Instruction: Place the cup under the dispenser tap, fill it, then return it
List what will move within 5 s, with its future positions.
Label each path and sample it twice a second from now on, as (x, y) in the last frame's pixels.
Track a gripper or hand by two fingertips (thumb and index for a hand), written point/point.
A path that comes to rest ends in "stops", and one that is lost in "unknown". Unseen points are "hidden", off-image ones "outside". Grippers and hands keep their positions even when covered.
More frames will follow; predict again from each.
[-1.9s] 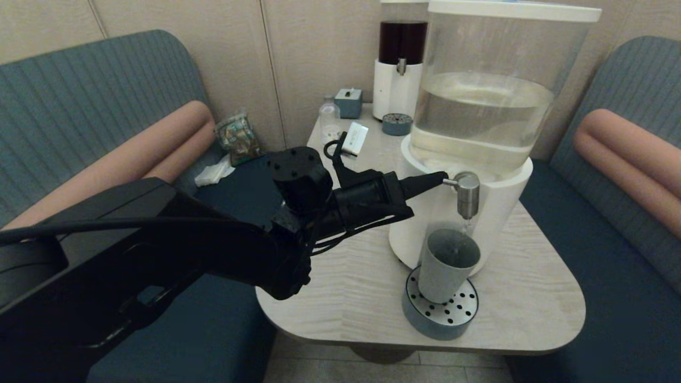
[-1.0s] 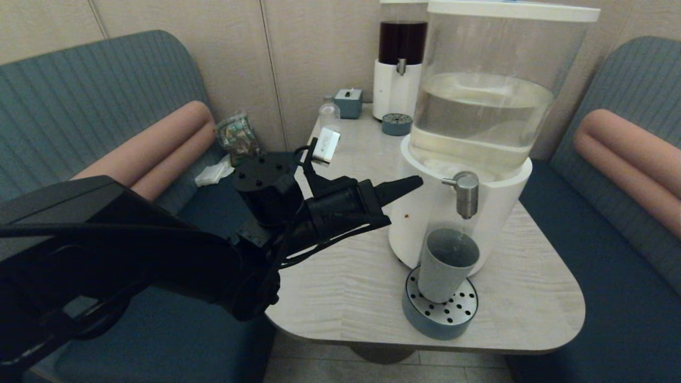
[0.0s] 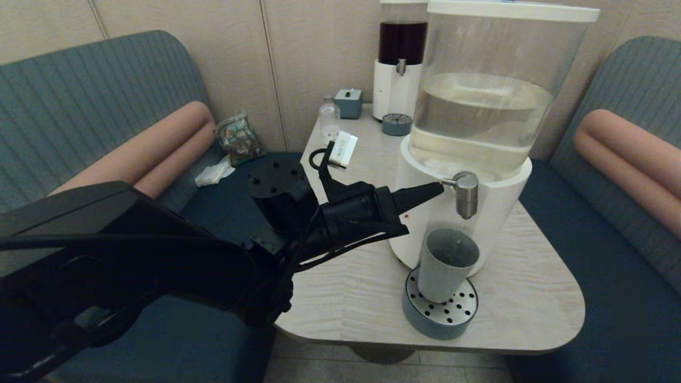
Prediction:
robot's left gripper: (439, 186)/(439, 186) (443, 184)/(443, 184) (441, 190)/(441, 189) (434, 196)/(435, 196) (439, 184)/(440, 184) (442, 180)/(443, 180) (445, 180)/(445, 180) (451, 178)/(451, 178) (470, 168)/(471, 168) (475, 178)/(476, 178) (463, 198)/(464, 198)

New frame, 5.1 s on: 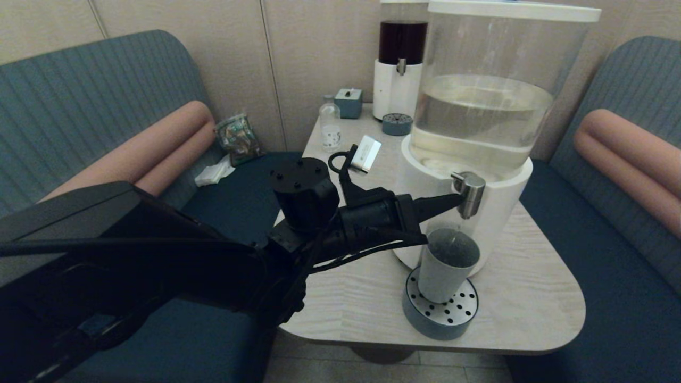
robot's left gripper: (458, 197)/(459, 197) (454, 178)/(455, 178) (464, 176)/(464, 176) (465, 176)/(466, 175) (471, 174)/(471, 174) (480, 178)/(481, 178) (489, 176)/(489, 176) (471, 142)/(472, 142) (406, 65)/(406, 64) (198, 79)/(198, 79) (169, 216)/(180, 249)

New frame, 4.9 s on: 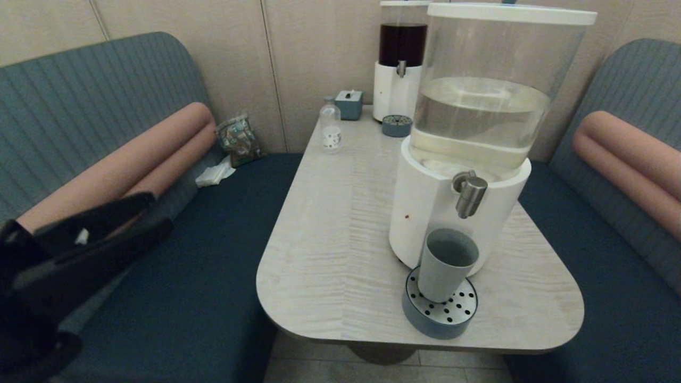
robot's left gripper: (152, 197)/(161, 219) (259, 228)/(282, 273) (316, 175)/(339, 213) (345, 212)/(362, 256) (393, 249)/(411, 305) (412, 242)/(435, 294) (429, 246)/(454, 298) (439, 231)/(469, 279) (441, 231)/(471, 278) stops

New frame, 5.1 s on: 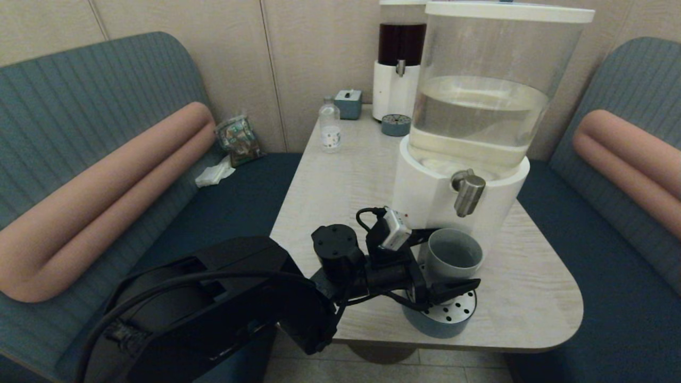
grey cup: (451, 266) (450, 264) (444, 259) (440, 261) (433, 265) (411, 253) (375, 233) (349, 222) (324, 210) (303, 201) (303, 202)
robot's left gripper: (440, 227)/(472, 273) (440, 230)/(469, 270) (445, 234)/(464, 261) (442, 237)/(461, 265) (434, 239)/(454, 266) (414, 229)/(433, 253) (379, 212)/(396, 232) (327, 181)/(343, 195) (302, 172)/(316, 182) (303, 186)/(317, 196) (303, 189)/(317, 198)

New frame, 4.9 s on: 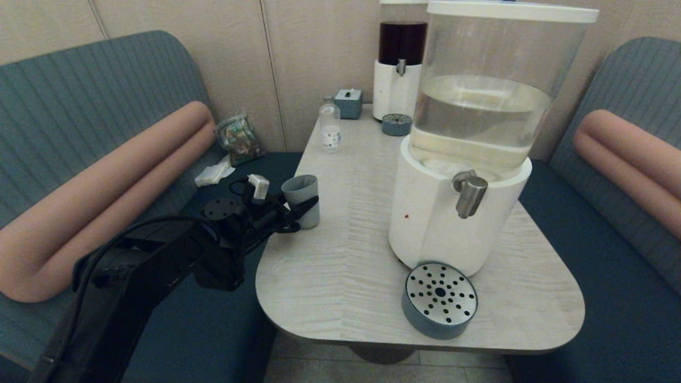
robot's left gripper: (303, 188)/(317, 198) (302, 188)/(319, 200) (300, 186)/(321, 200) (297, 190)/(320, 205) (291, 192)/(316, 209) (281, 195)/(308, 213) (250, 194)/(279, 210) (206, 189)/(243, 207) (163, 203)/(171, 207) (40, 224)/(41, 225) outside

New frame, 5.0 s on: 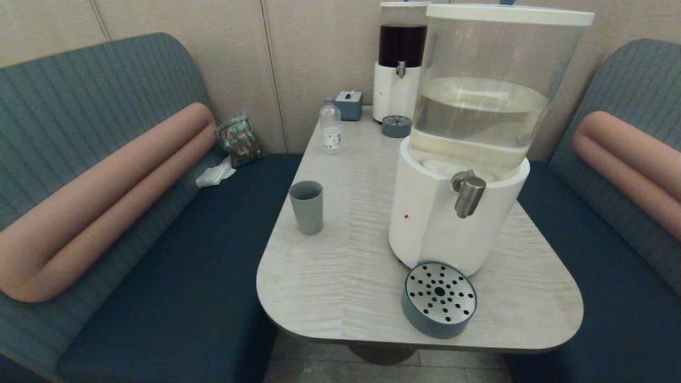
grey cup: (308, 206) (308, 206) (308, 206) (308, 206) (308, 206) (308, 206) (288, 177) (75, 49) hidden hidden hidden
human hand: outside outside outside outside outside outside (269, 179)/(305, 166) (99, 41)/(130, 75) outside outside outside

